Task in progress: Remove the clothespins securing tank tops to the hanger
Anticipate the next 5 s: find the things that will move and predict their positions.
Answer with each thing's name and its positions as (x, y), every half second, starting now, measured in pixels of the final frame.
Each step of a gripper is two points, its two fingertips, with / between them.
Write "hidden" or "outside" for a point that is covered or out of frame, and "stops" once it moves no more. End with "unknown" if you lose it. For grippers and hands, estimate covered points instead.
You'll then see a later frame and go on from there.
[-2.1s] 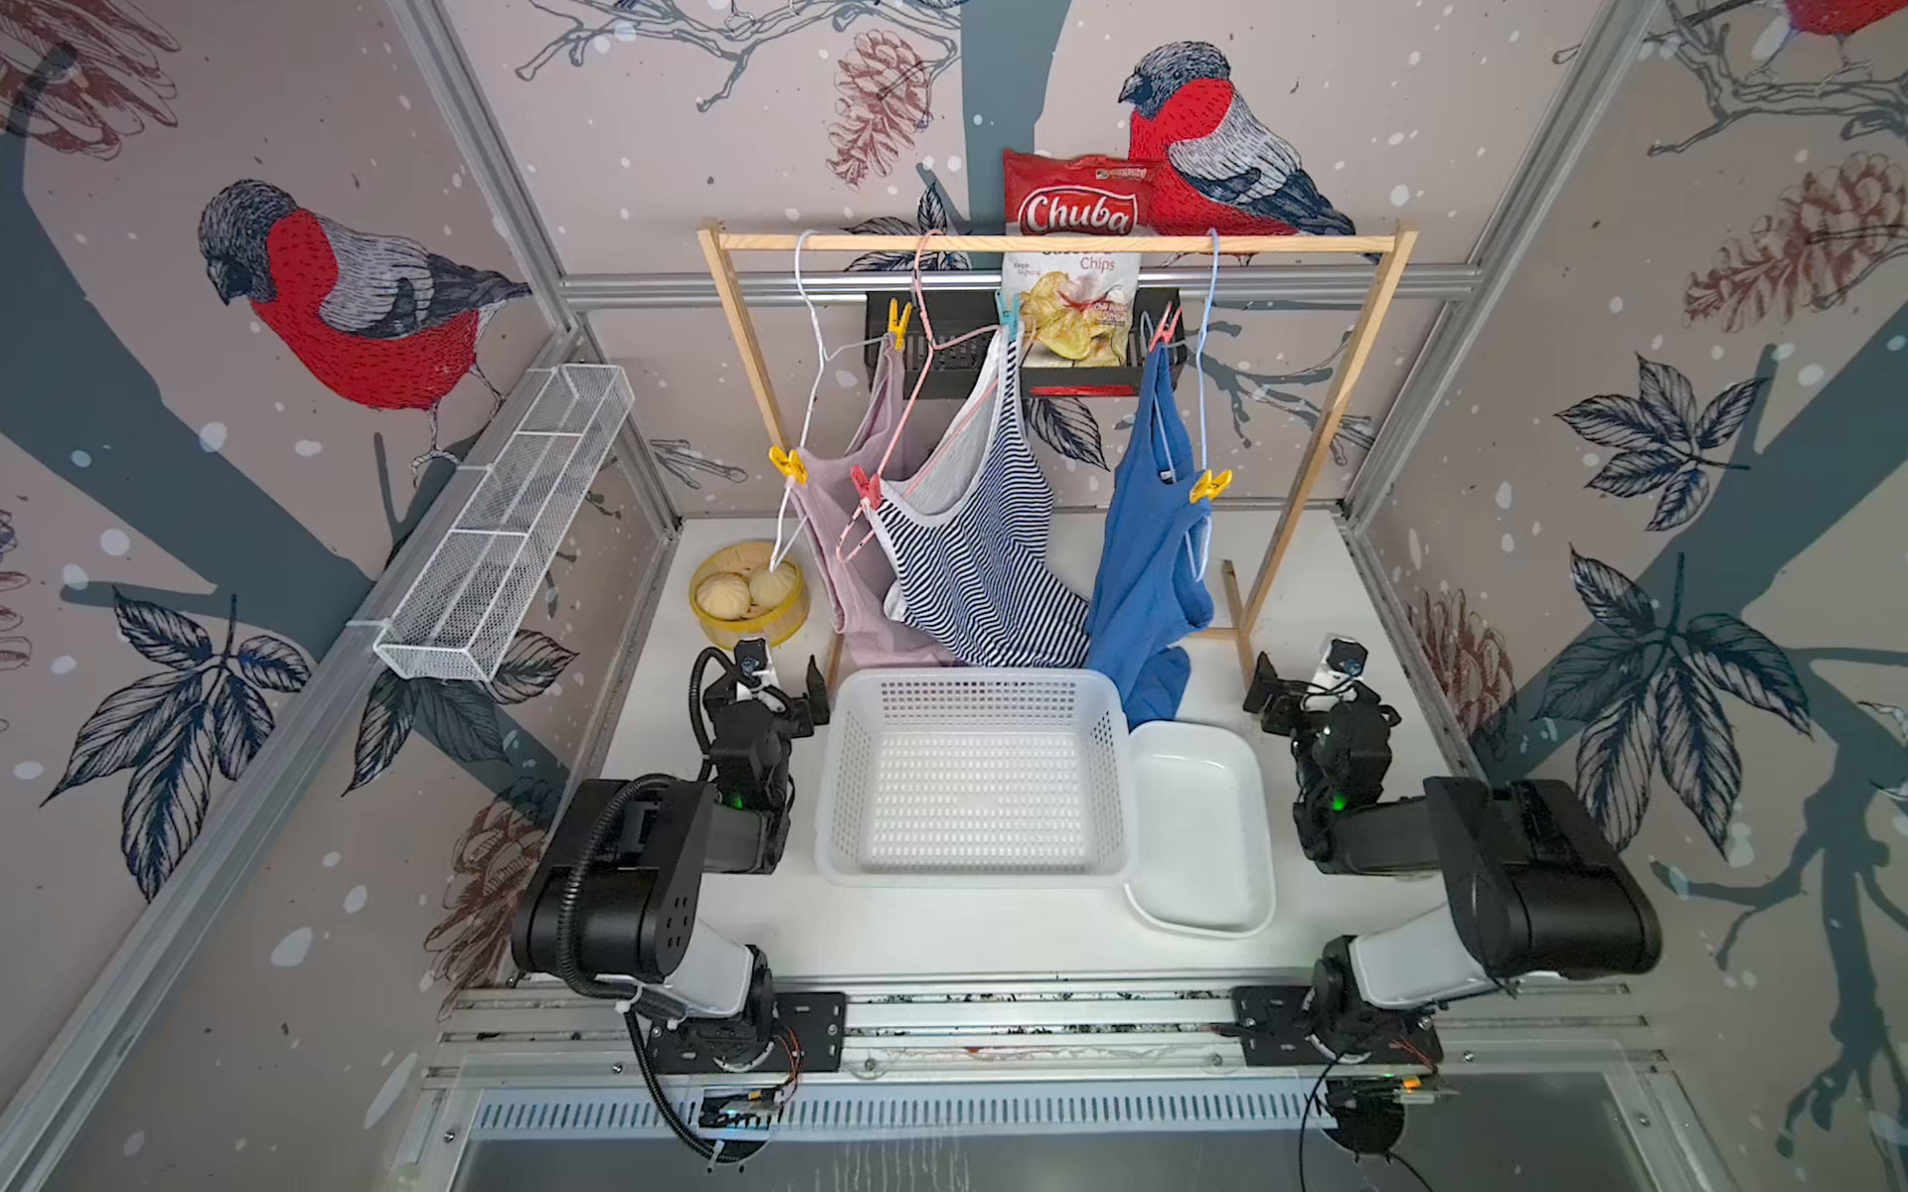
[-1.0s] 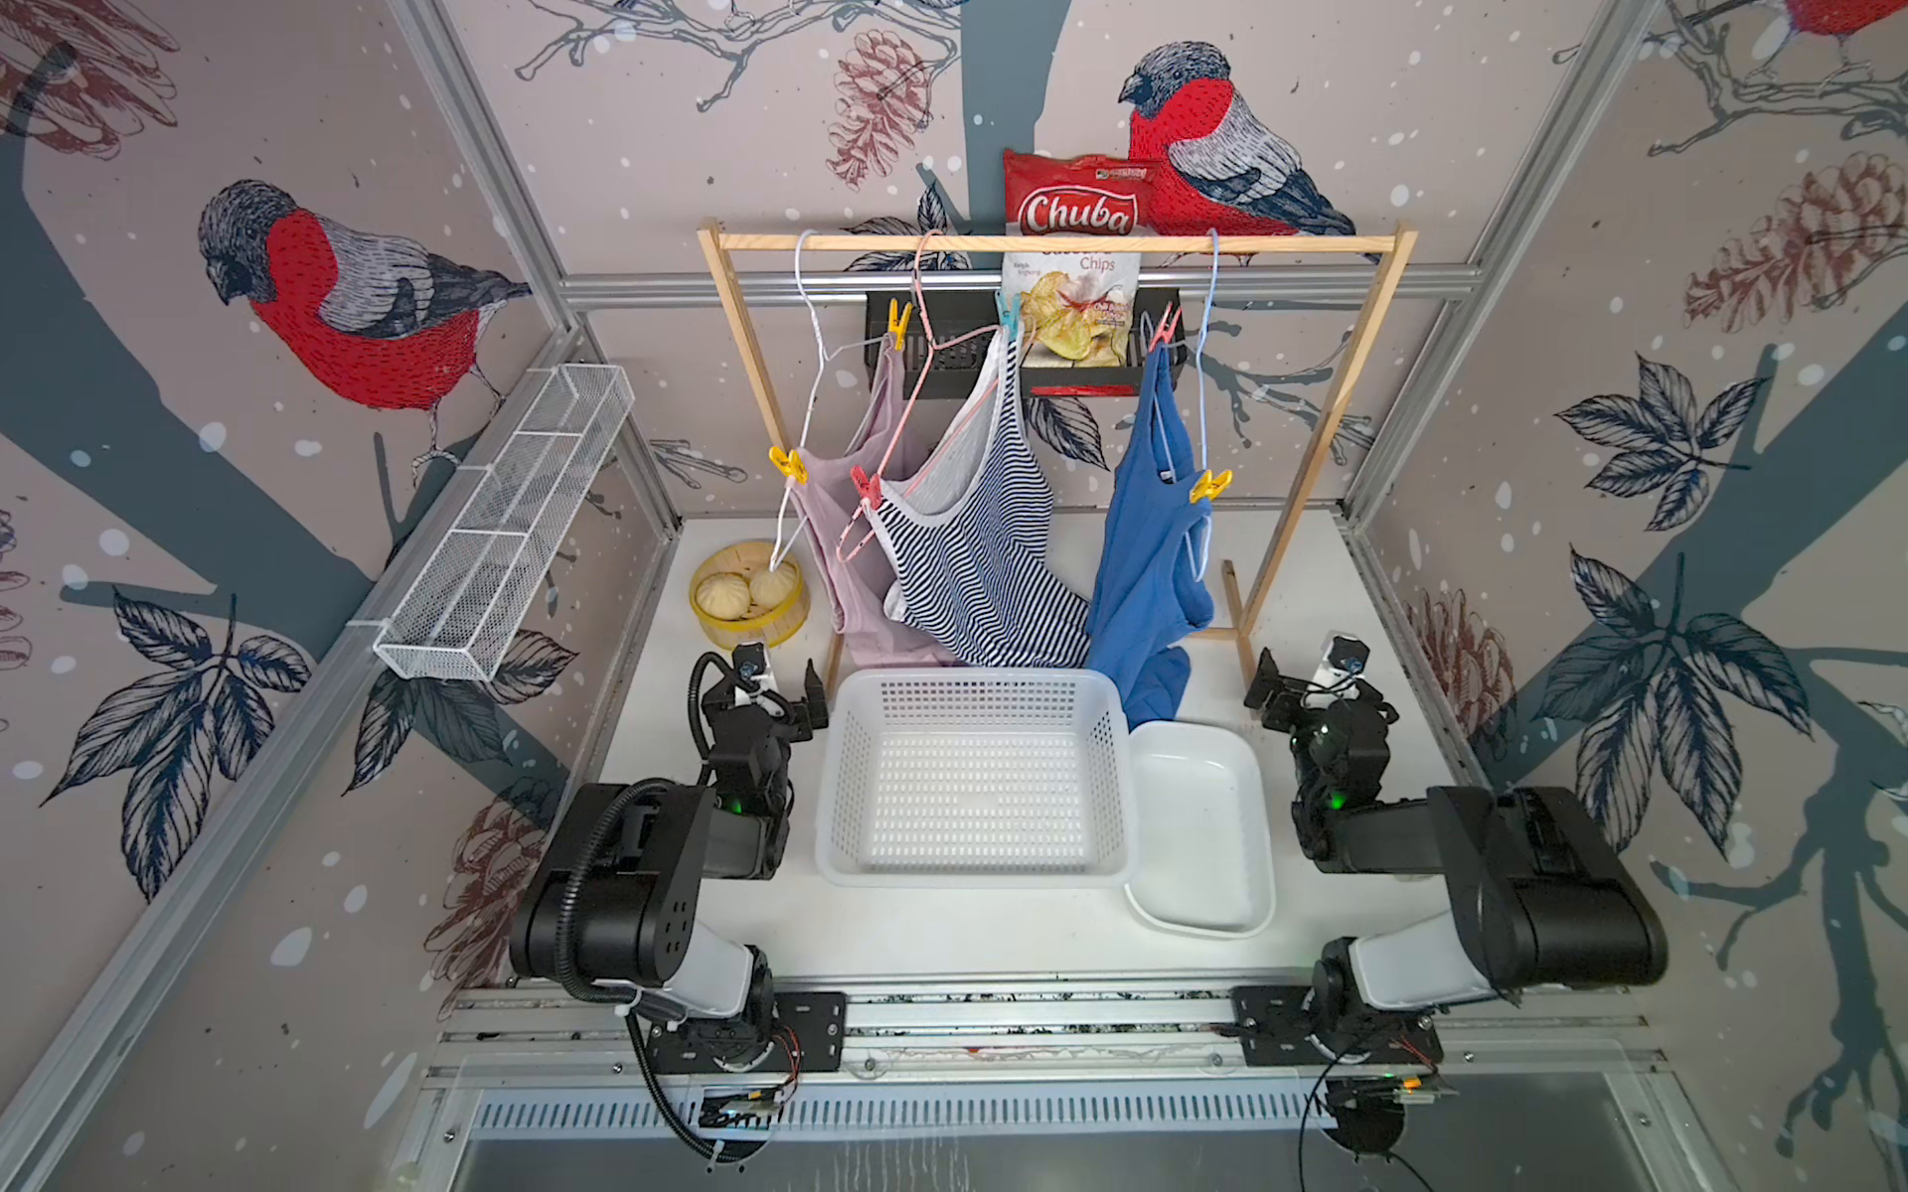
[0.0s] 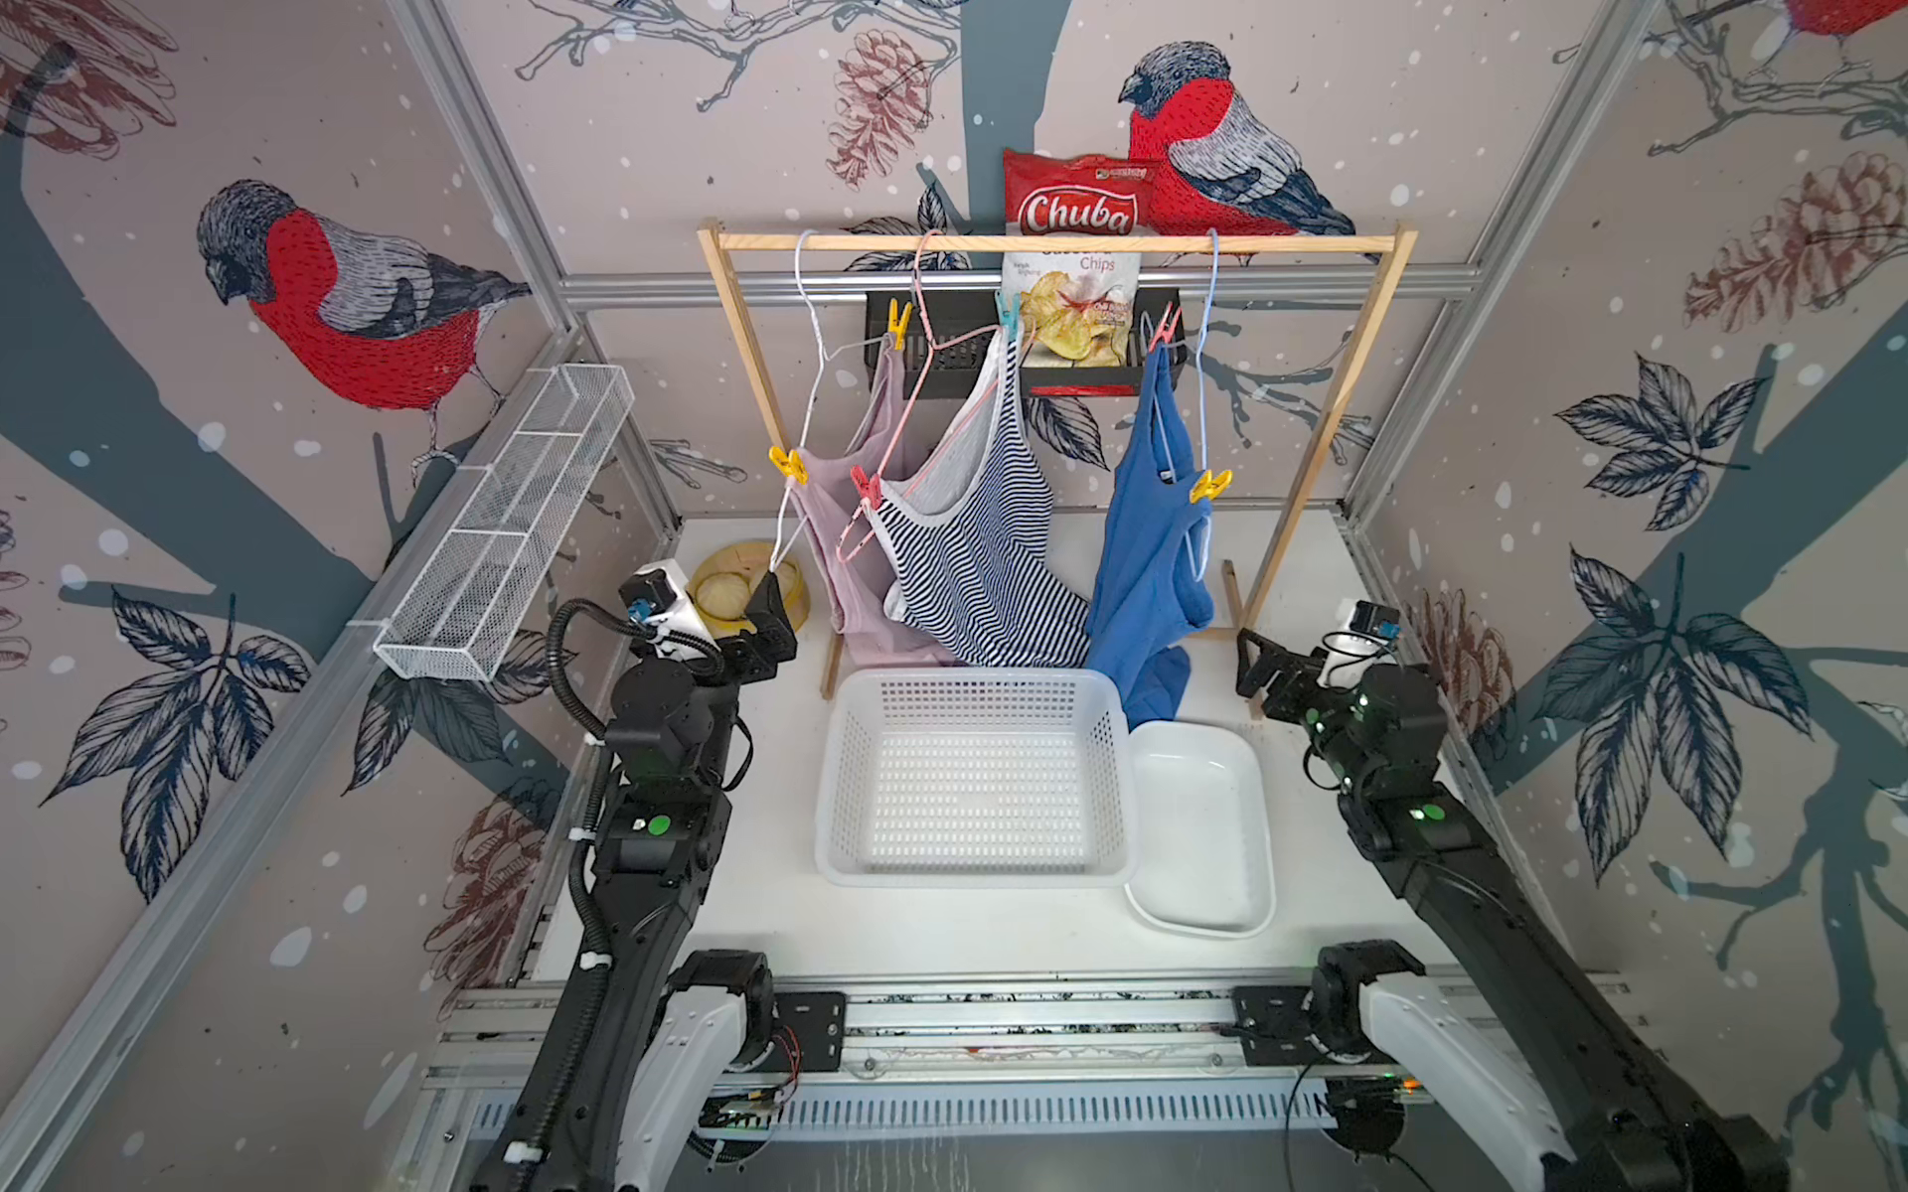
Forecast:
pink tank top: (868, 539) (868, 539) (868, 539) (868, 539) (869, 538) (872, 532) (865, 508) (832, 523) (801, 555) (772, 542) (765, 489)
white wire hanger: (829, 393) (829, 393) (829, 393) (829, 393) (831, 392) (837, 385) (815, 350) (770, 359) (722, 402) (638, 400) (582, 341)
yellow clothespin: (897, 322) (897, 322) (897, 322) (897, 322) (905, 322) (930, 320) (927, 280) (883, 263) (842, 274) (775, 211) (768, 78)
yellow clothespin: (787, 465) (787, 465) (787, 465) (787, 465) (785, 463) (777, 454) (744, 429) (703, 457) (652, 525) (567, 567) (498, 564)
robot's left gripper: (687, 593)/(767, 575) (692, 569)/(766, 567) (732, 485)/(802, 497) (742, 477)/(802, 487) (771, 498)/(803, 504) (799, 504)/(804, 505) (757, 458)/(761, 458) (704, 494)/(708, 494) (711, 567)/(716, 567) (620, 588)/(625, 588) (543, 565)/(549, 565)
robot's right gripper: (1243, 635)/(1310, 652) (1218, 656)/(1279, 657) (1184, 657)/(1245, 647) (1162, 665)/(1223, 649) (1152, 660)/(1214, 642) stops

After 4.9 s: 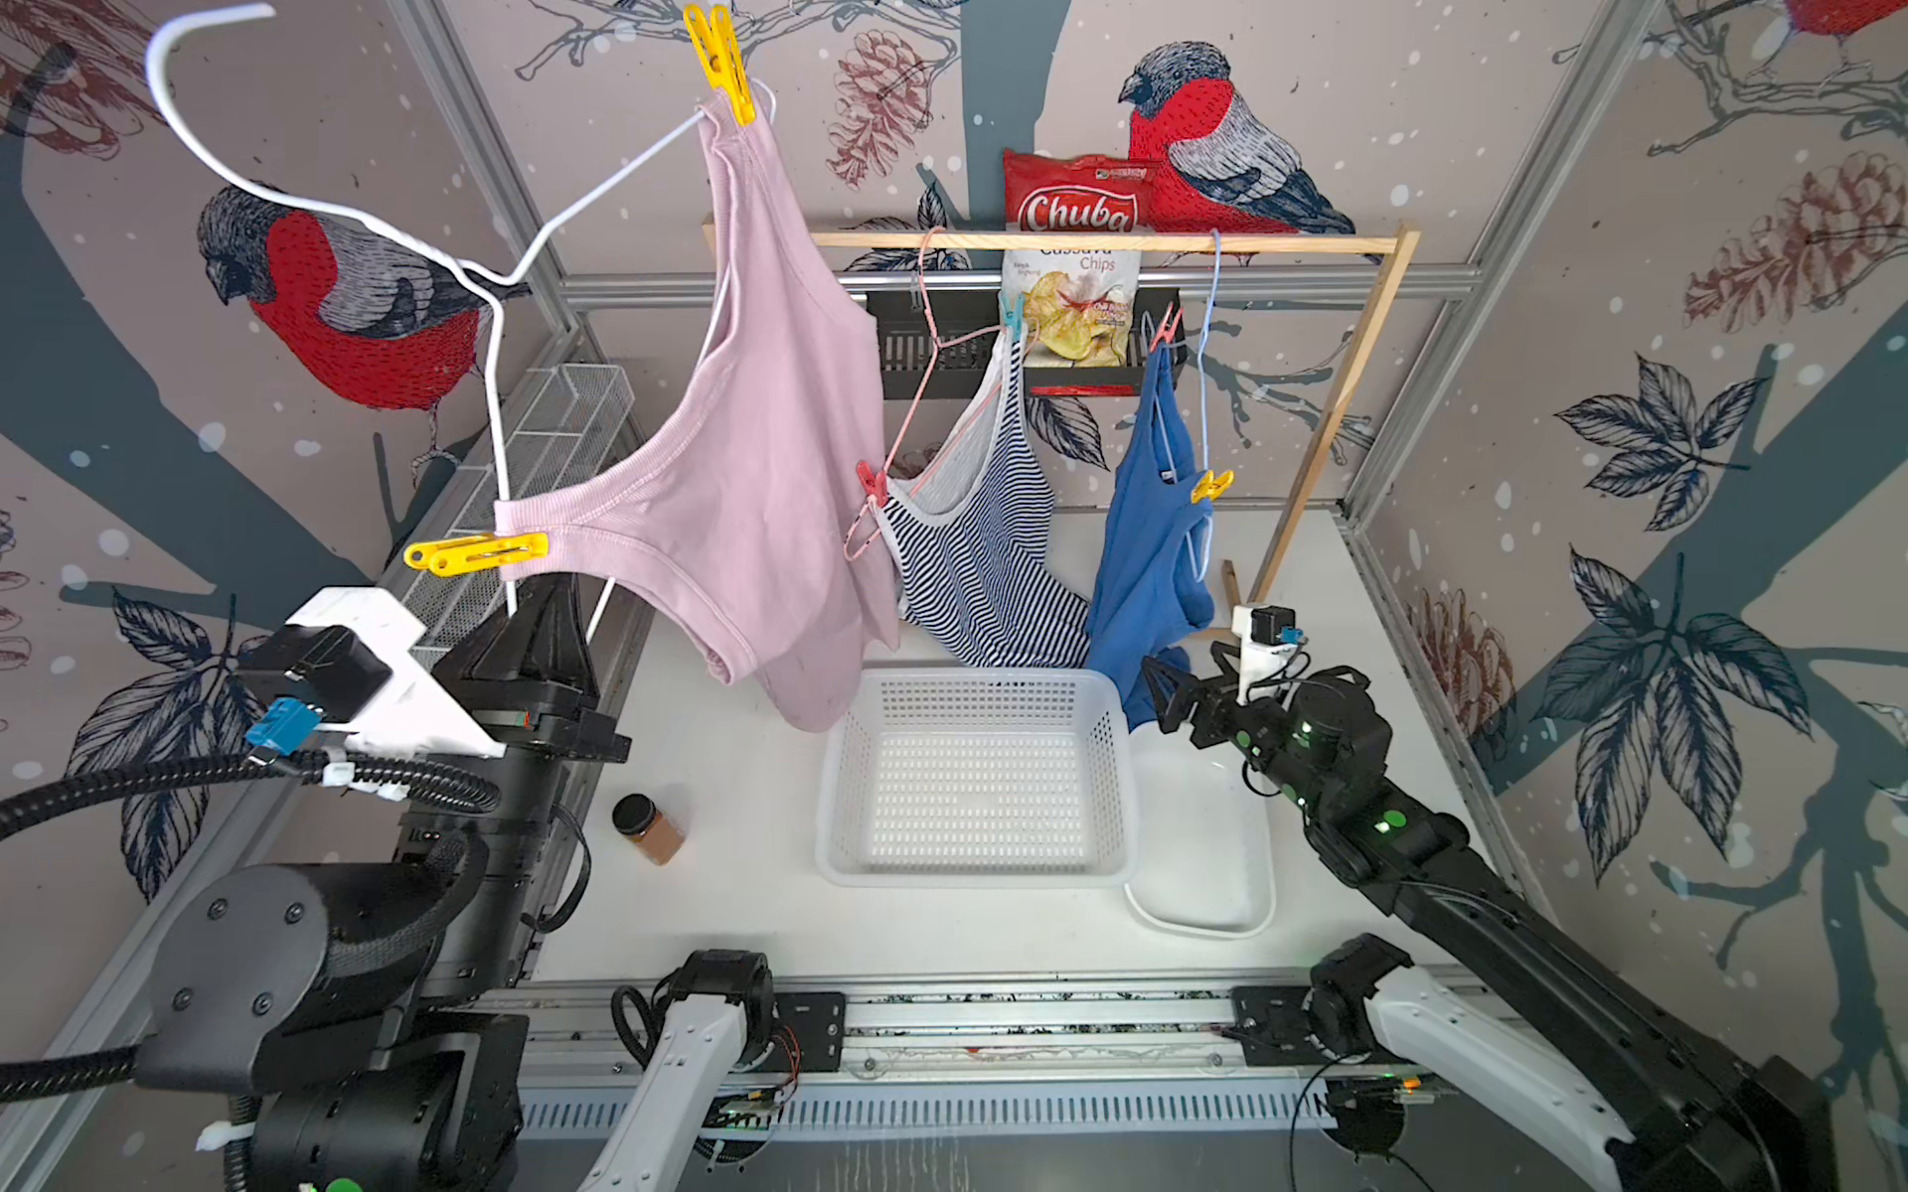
pink tank top: (748, 477) (811, 524) (938, 613) (961, 655) (983, 696) (998, 727) (997, 736) (996, 744) (998, 759) stops
white wire hanger: (549, 328) (674, 378) (875, 449) (908, 501) (941, 553) (969, 591) (988, 602) (1006, 613) (1016, 644) stops
yellow clothespin: (719, 63) (903, 122) (1117, 294) (1124, 380) (1131, 467) (1142, 534) (1161, 561) (1179, 588) (1214, 623) stops
yellow clothespin: (477, 551) (558, 599) (714, 601) (755, 625) (796, 649) (827, 664) (839, 661) (852, 659) (850, 698) stops
robot's left gripper: (558, 558)/(565, 558) (636, 595)/(642, 597) (783, 607)/(787, 611) (861, 641)/(863, 644) (850, 684)/(853, 687) (848, 688)/(851, 691) (863, 683)/(865, 686) (855, 673)/(858, 677) (852, 701)/(855, 705) stops
robot's right gripper: (1145, 661)/(1209, 647) (1146, 661)/(1211, 647) (1177, 652)/(1245, 637) (1265, 611)/(1340, 587) (1209, 566)/(1278, 531) (1170, 567)/(1218, 510) (1203, 575)/(1239, 508) (1219, 616)/(1242, 541) (1230, 663)/(1241, 575) (1218, 659)/(1220, 590) (1224, 647)/(1224, 592)

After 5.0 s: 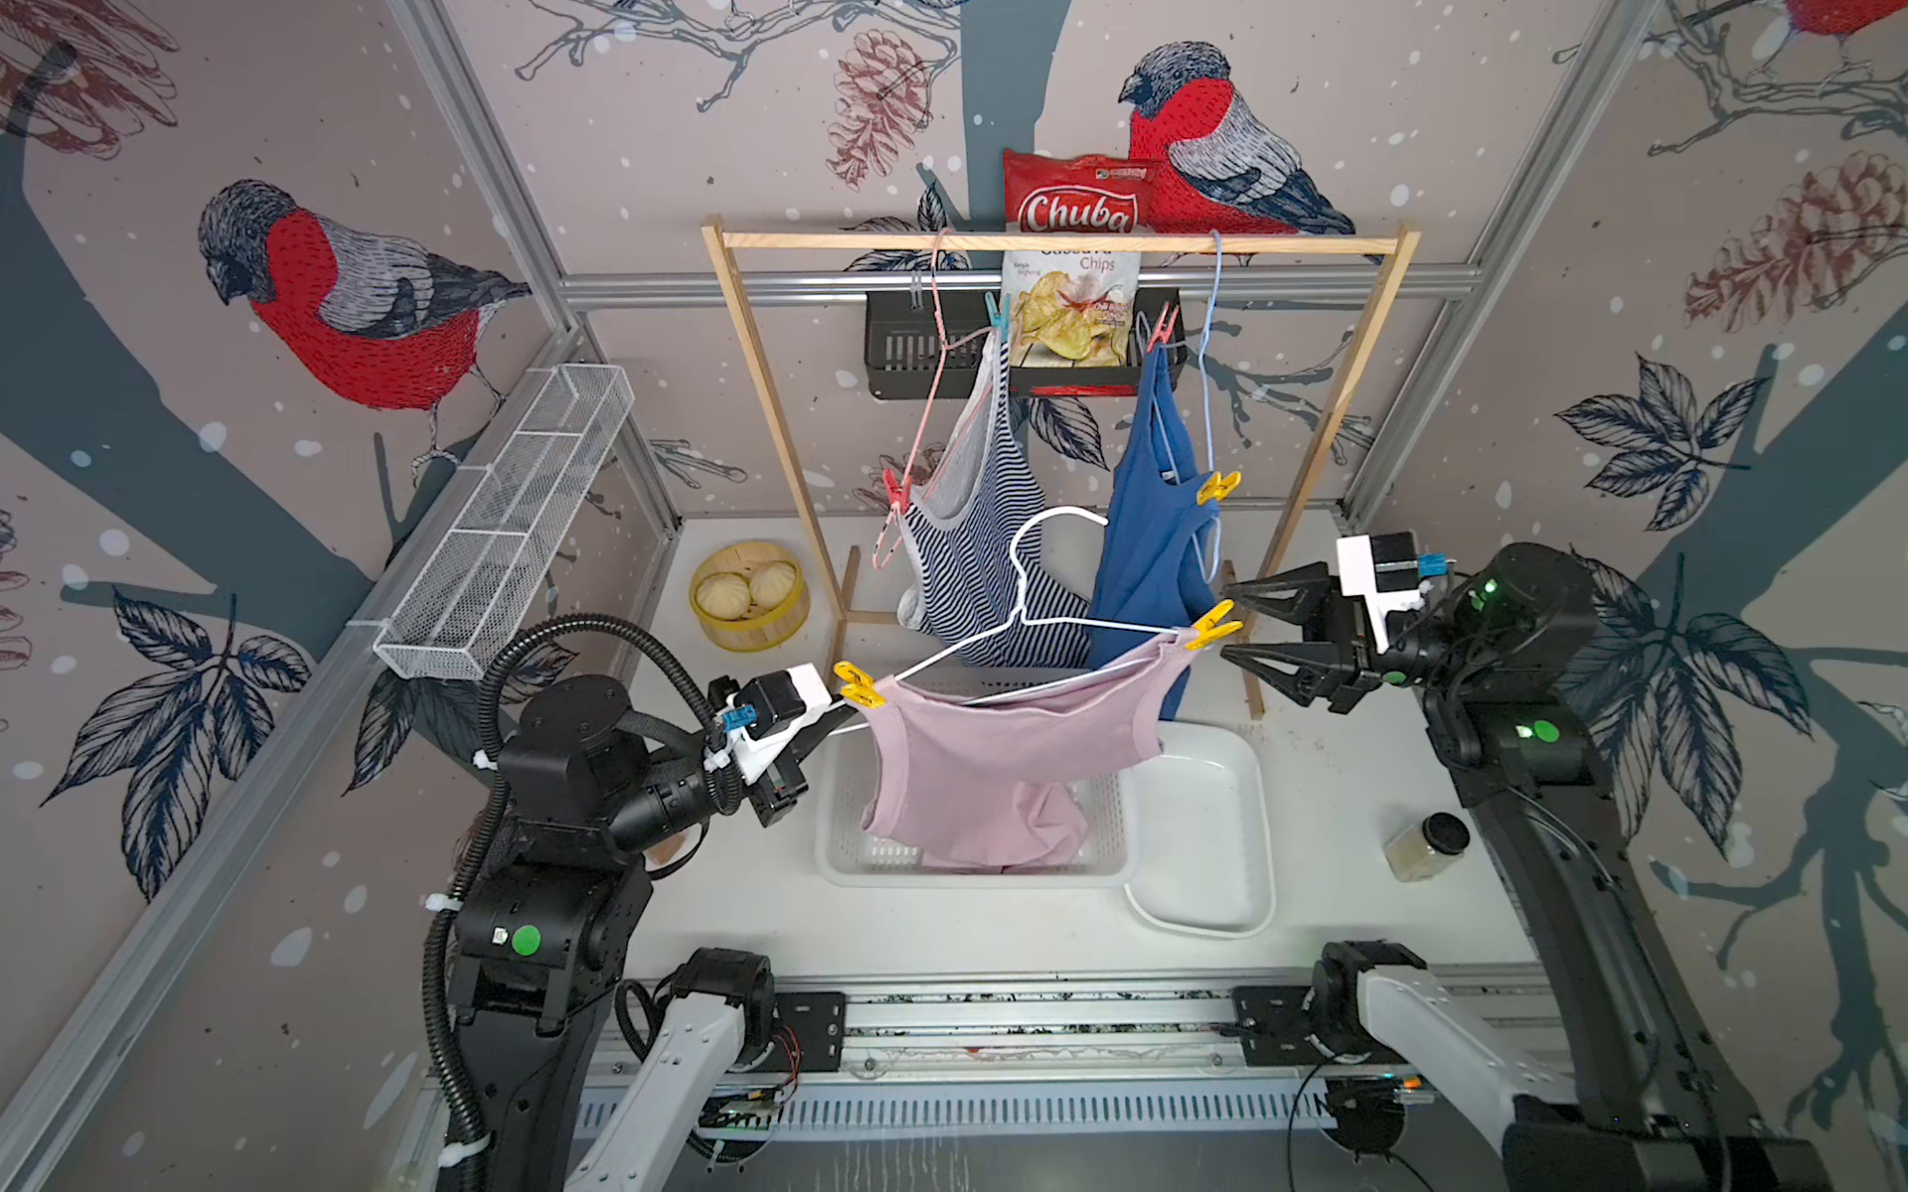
pink tank top: (999, 760) (1002, 760) (1002, 760) (1001, 756) (1000, 741) (1008, 735) (1006, 730) (1005, 724) stops
white wire hanger: (1020, 641) (1023, 641) (1024, 641) (1017, 640) (1008, 622) (1008, 615) (1003, 601) (993, 589) (987, 587) (978, 581) (972, 575)
yellow clothespin: (1213, 626) (1215, 632) (1207, 639) (1212, 626) (1229, 663) (1181, 712) (1179, 749) (1191, 766) (1172, 775) stops
yellow clothespin: (859, 685) (859, 685) (862, 684) (862, 687) (853, 682) (853, 678) (850, 668) (847, 659) stops
robot's right gripper: (1224, 646)/(1224, 593) (1218, 632)/(1217, 616) (1212, 620)/(1212, 614) (1217, 593)/(1218, 586) (1253, 643)/(1255, 638) (1180, 685)/(1183, 683) (1188, 725)/(1192, 725) (1209, 758)/(1213, 759) (1185, 753)/(1218, 763) (1123, 716)/(1161, 700) (1040, 596)/(1094, 557)

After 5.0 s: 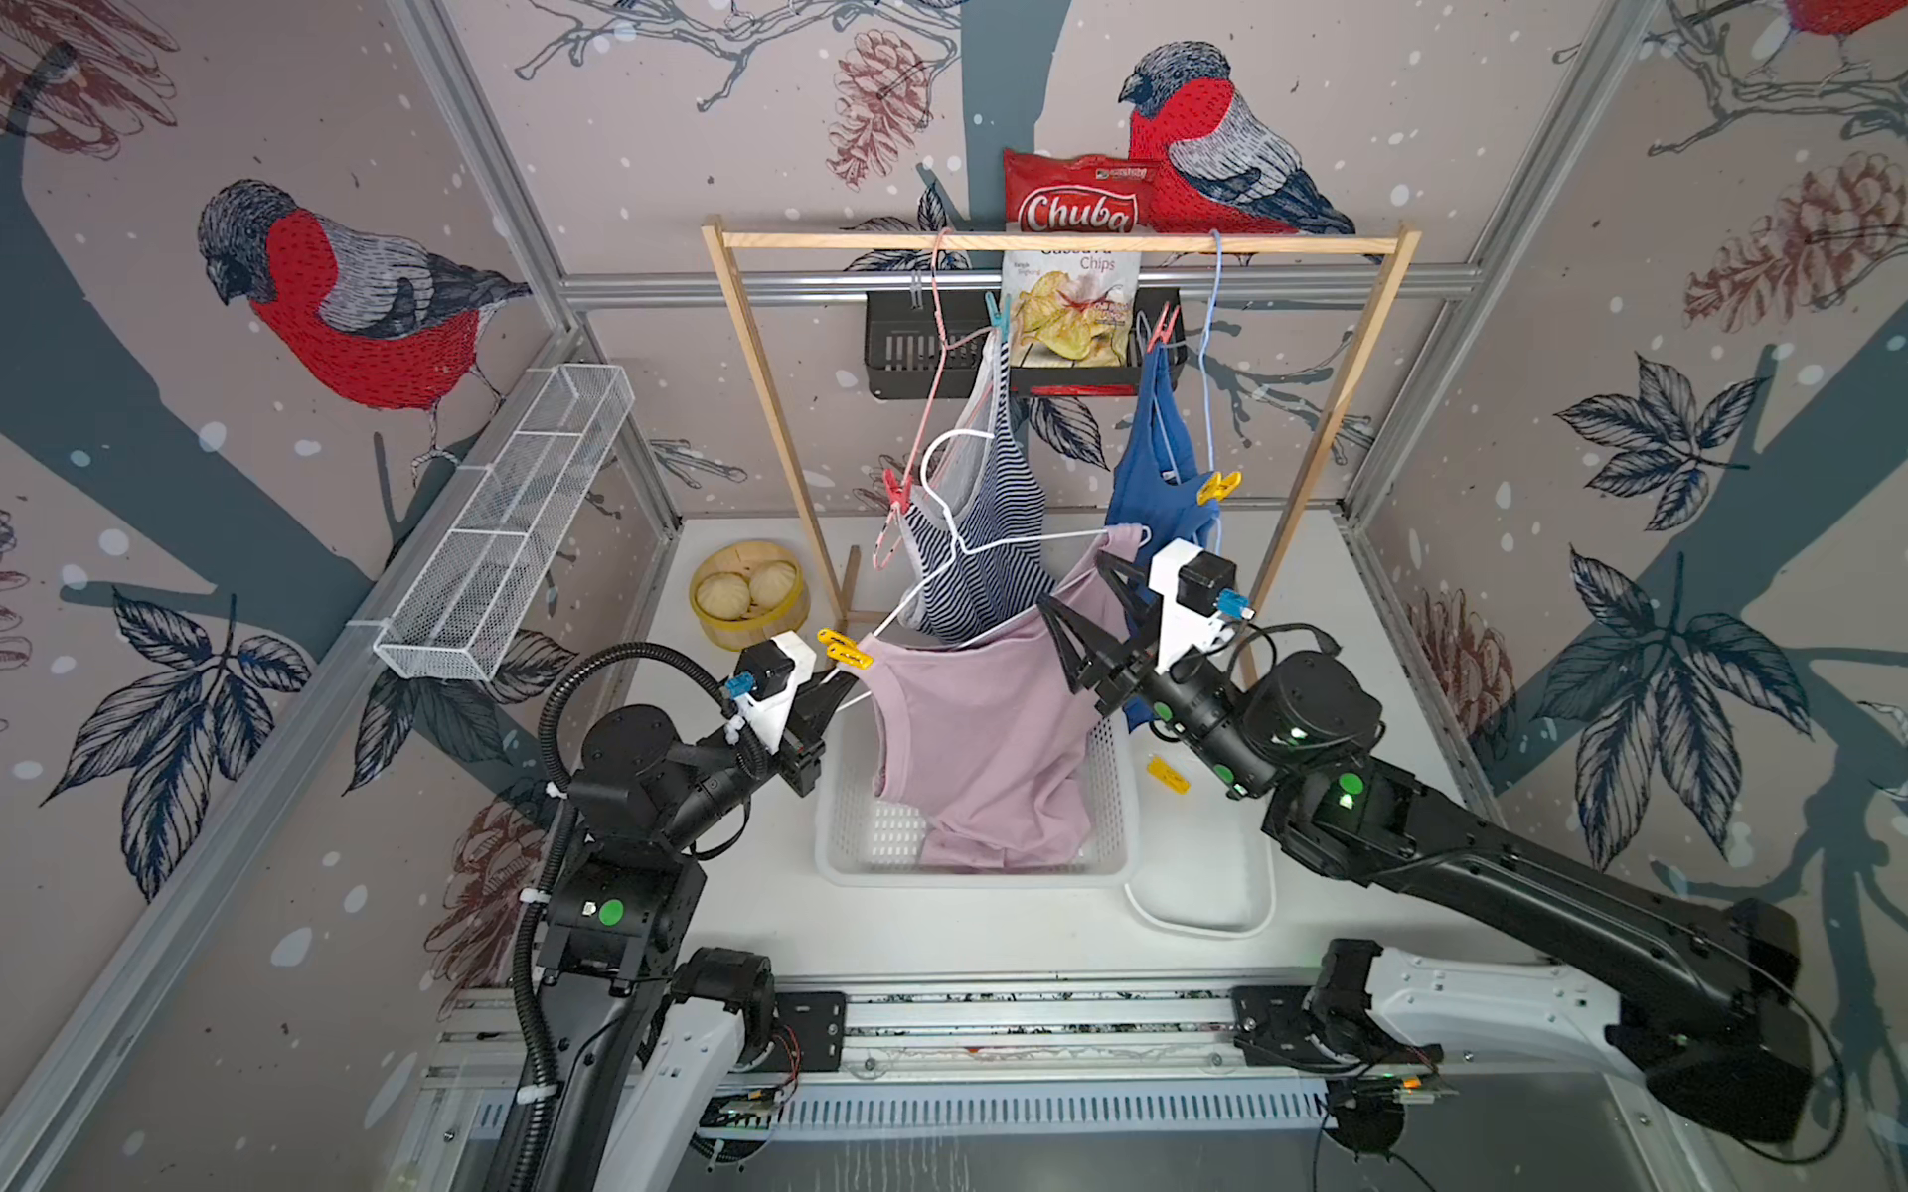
pink tank top: (996, 718) (992, 719) (991, 720) (994, 727) (1008, 740) (1001, 749) (994, 760) (988, 772) (982, 784) (993, 802) (999, 805)
white wire hanger: (972, 575) (971, 575) (968, 575) (972, 581) (1018, 603) (1005, 622) (981, 640) (959, 658) (938, 676) (954, 721) (978, 730)
yellow clothespin: (844, 650) (846, 650) (843, 654) (845, 654) (906, 655) (890, 679) (863, 673) (840, 657) (816, 641) (835, 644) (865, 653)
robot's left gripper: (855, 666)/(858, 669) (858, 665)/(861, 668) (852, 666)/(855, 669) (850, 669)/(853, 672) (824, 641)/(895, 716) (853, 619)/(905, 688) (863, 642)/(894, 682) (873, 657)/(877, 663) (798, 619)/(805, 623) (821, 623)/(828, 626) (852, 630)/(858, 633)
robot's right gripper: (1040, 595)/(1094, 557) (950, 550)/(1008, 501) (914, 531)/(960, 491) (927, 507)/(930, 505) (1008, 516)/(1012, 512) (977, 539)/(981, 535) (963, 541)/(967, 536) (964, 544)/(968, 540) (910, 588)/(913, 584) (915, 653)/(918, 649) (940, 680)/(945, 676)

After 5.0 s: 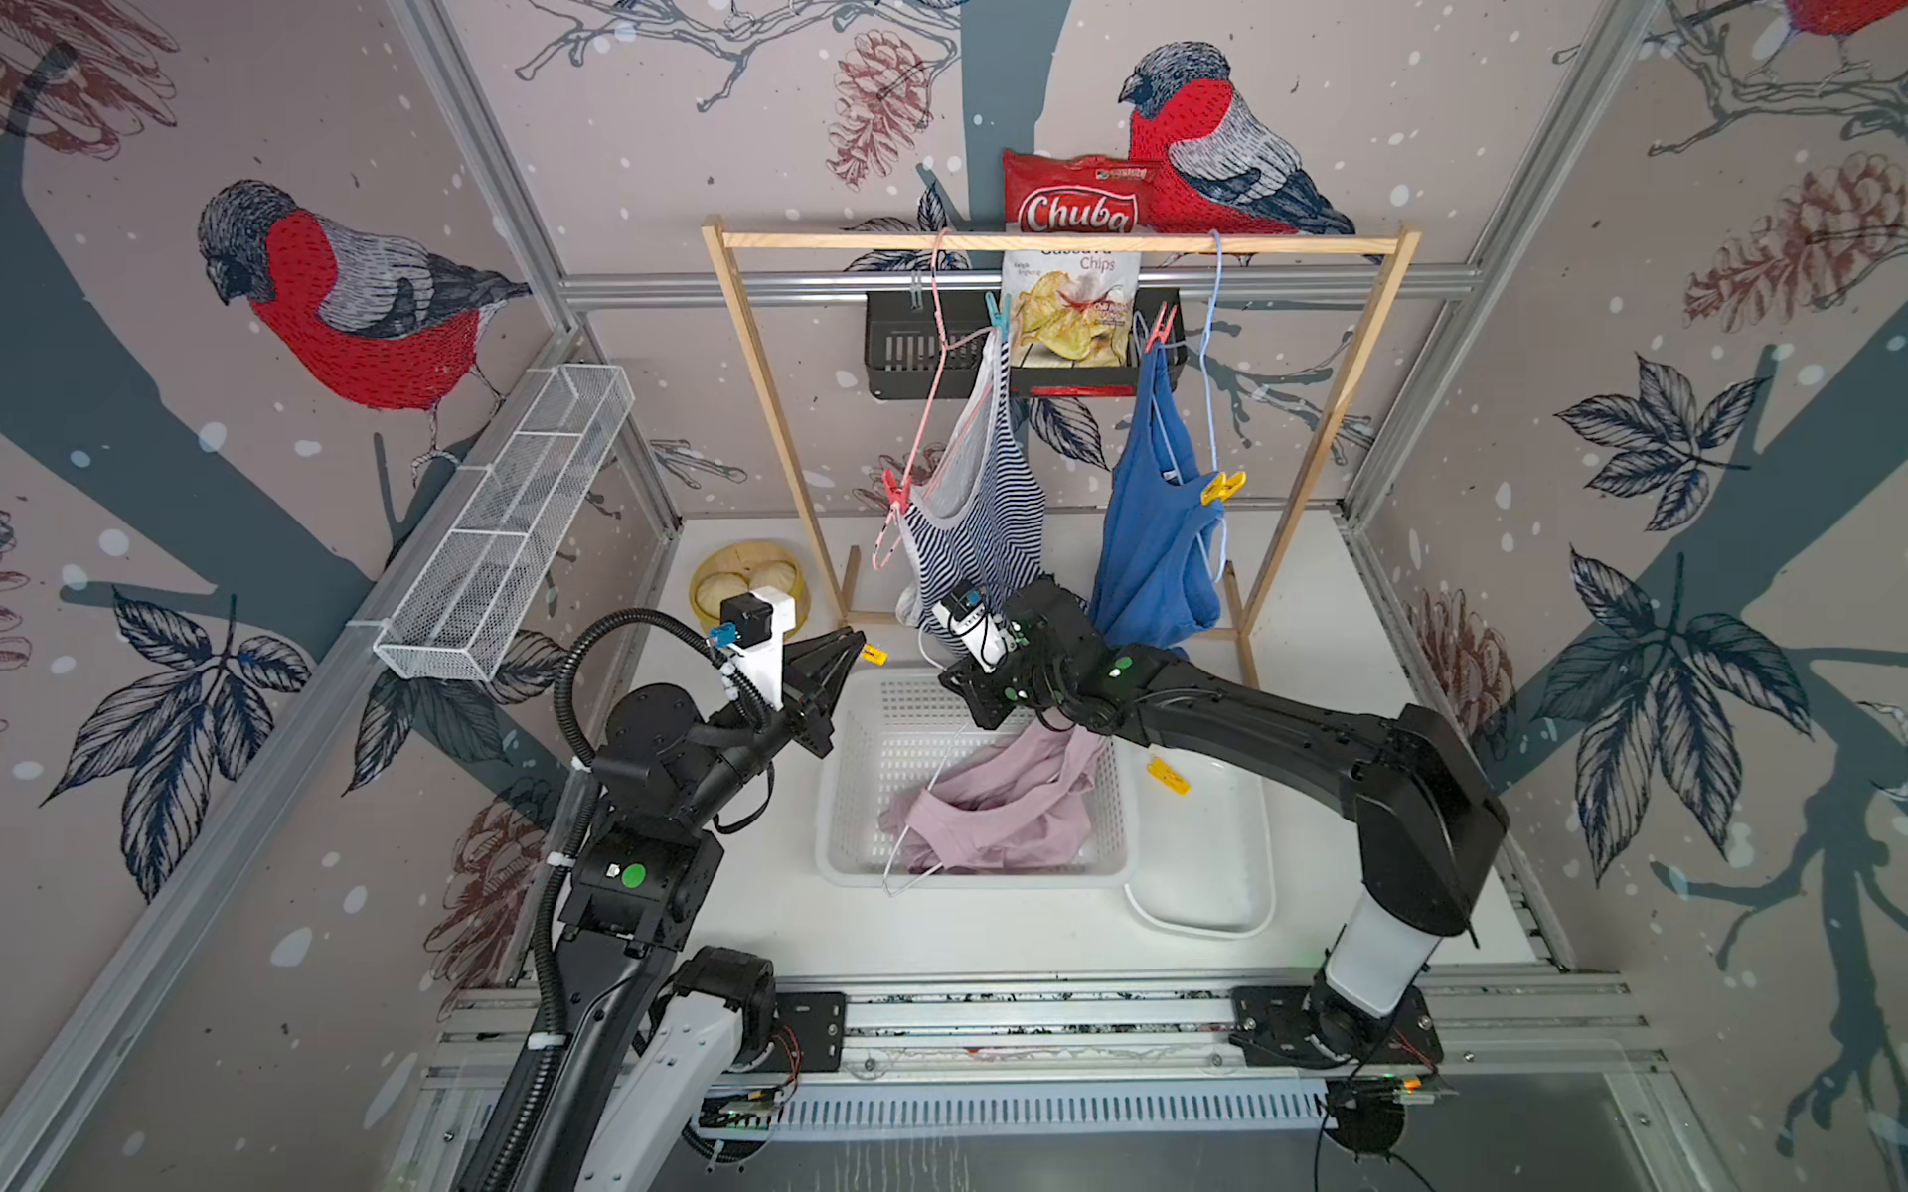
yellow clothespin: (865, 653) (886, 656) (960, 665) (1020, 670) (1035, 680) (1036, 681) (1043, 681) (1120, 703) (1186, 727) (1184, 739) (1192, 764)
robot's left gripper: (852, 630)/(858, 633) (871, 631)/(875, 634) (946, 640)/(949, 644) (1008, 641)/(1011, 646) (1032, 649)/(1035, 654) (1040, 660)/(1043, 666) (1015, 615)/(1054, 685) (931, 630)/(998, 660) (908, 703)/(974, 695) (905, 701)/(972, 691) (897, 735)/(963, 720)
robot's right gripper: (940, 680)/(945, 676) (965, 689)/(992, 662) (1022, 712)/(1032, 670) (1031, 710)/(1038, 666) (1032, 707)/(1034, 666) (1030, 697)/(1031, 676) (1035, 697)/(1036, 686) (1123, 720)/(1130, 715) (1181, 744)/(1192, 746) (1178, 758)/(1190, 762) (1201, 781)/(1217, 788)

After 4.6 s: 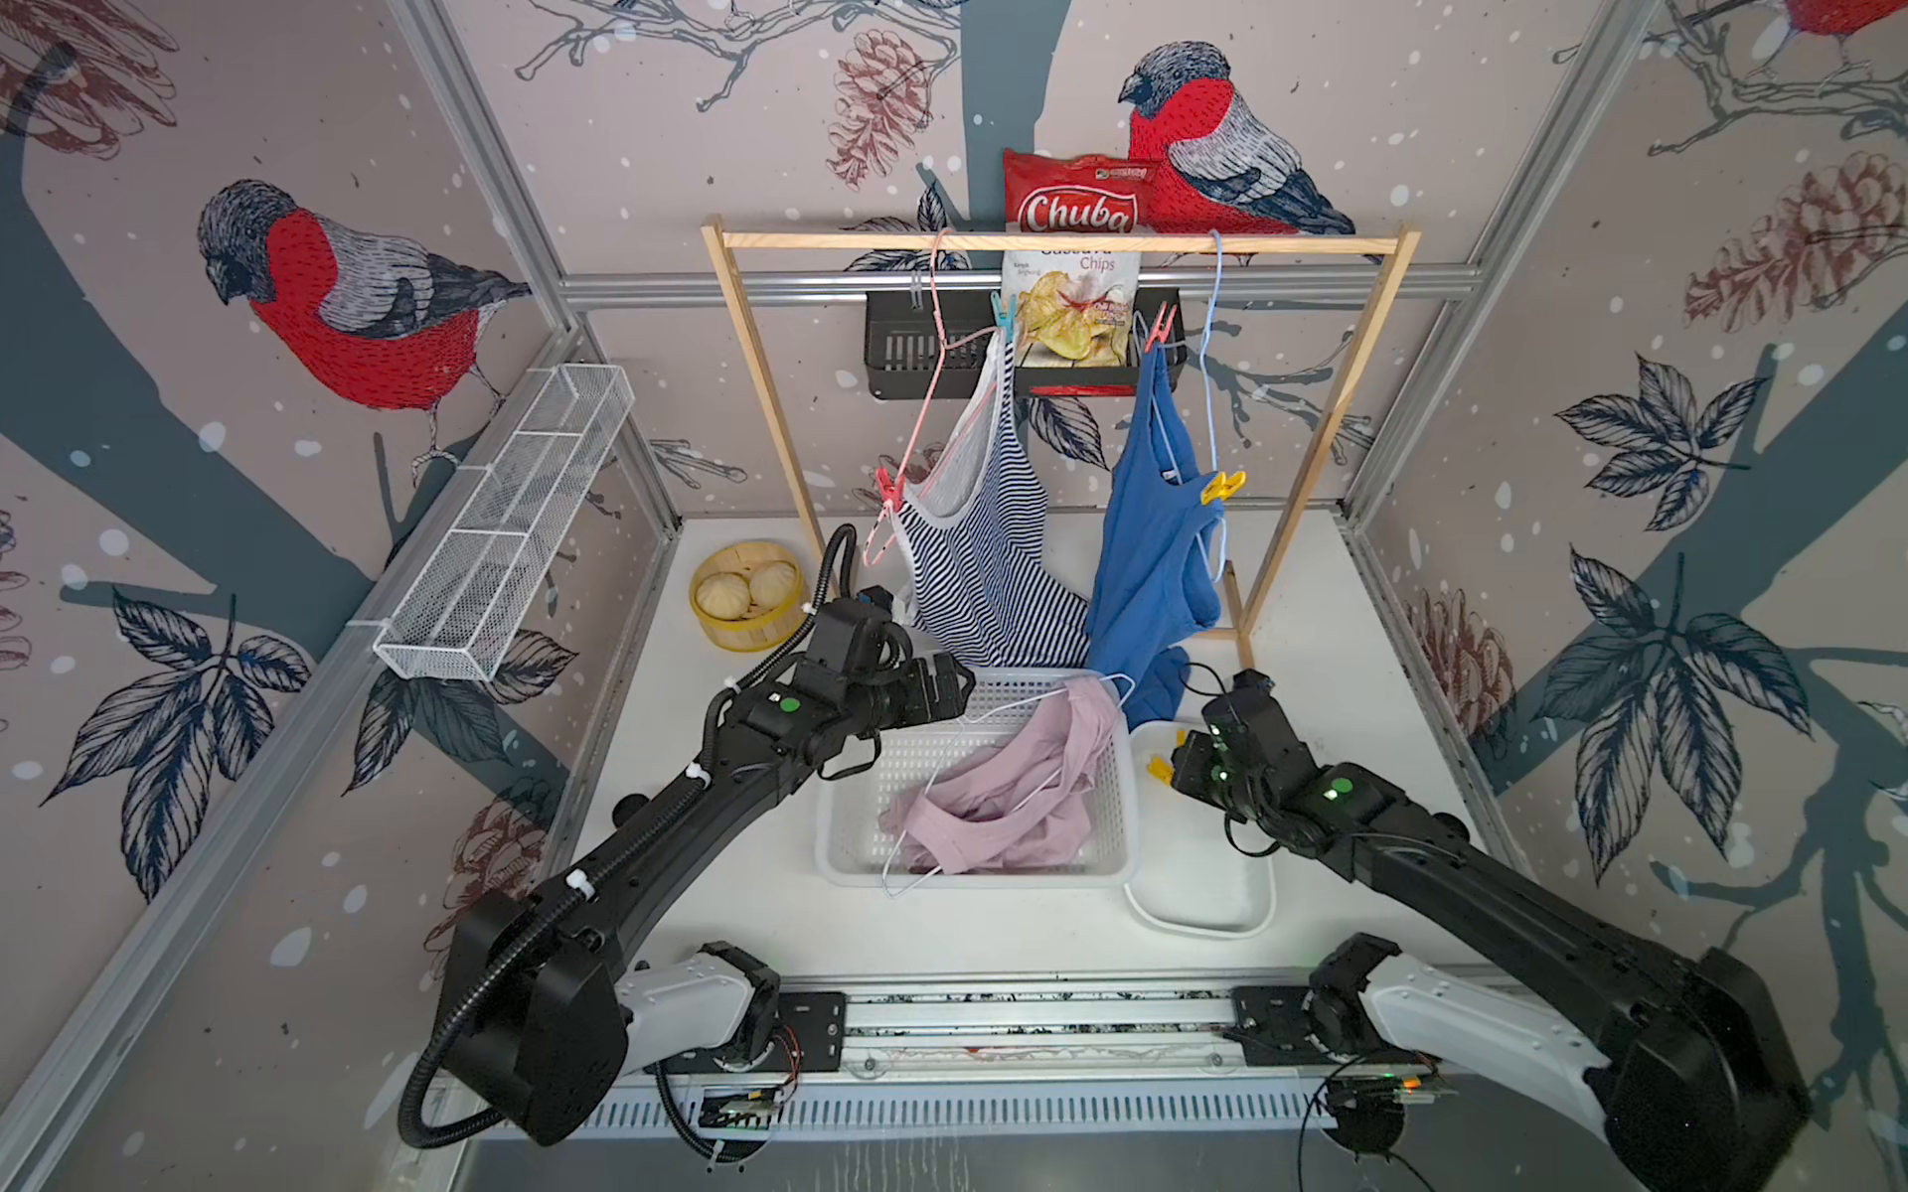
pink tank top: (1011, 793) (1011, 793) (1011, 793) (1011, 793) (1011, 793) (1011, 788) (1004, 775) (996, 760) (988, 745) (1000, 727) (1004, 718)
white wire hanger: (978, 745) (978, 745) (978, 745) (979, 746) (981, 748) (986, 718) (977, 685) (964, 651) (951, 618) (945, 618) (939, 603)
yellow clothespin: (1184, 742) (1195, 769) (1206, 797) stops
robot's left gripper: (904, 695)/(971, 681) (898, 732)/(962, 718) (903, 721)/(959, 710) (933, 735)/(973, 726) (955, 743)/(969, 741) (967, 726)/(969, 726) (941, 652)/(943, 653) (922, 604)/(925, 606) (921, 607)/(923, 609) (919, 606)/(921, 608) (894, 610)/(896, 611)
robot's right gripper: (1176, 755)/(1188, 760) (1203, 781)/(1225, 791) (1196, 750)/(1227, 765) (1173, 731)/(1203, 744) (1167, 731)/(1196, 743) (1142, 710)/(1169, 718) (1085, 679)/(1119, 678) (1048, 594)/(1094, 588) (1057, 560)/(1080, 558) (1103, 549)/(1106, 549) (1132, 549)/(1135, 550)

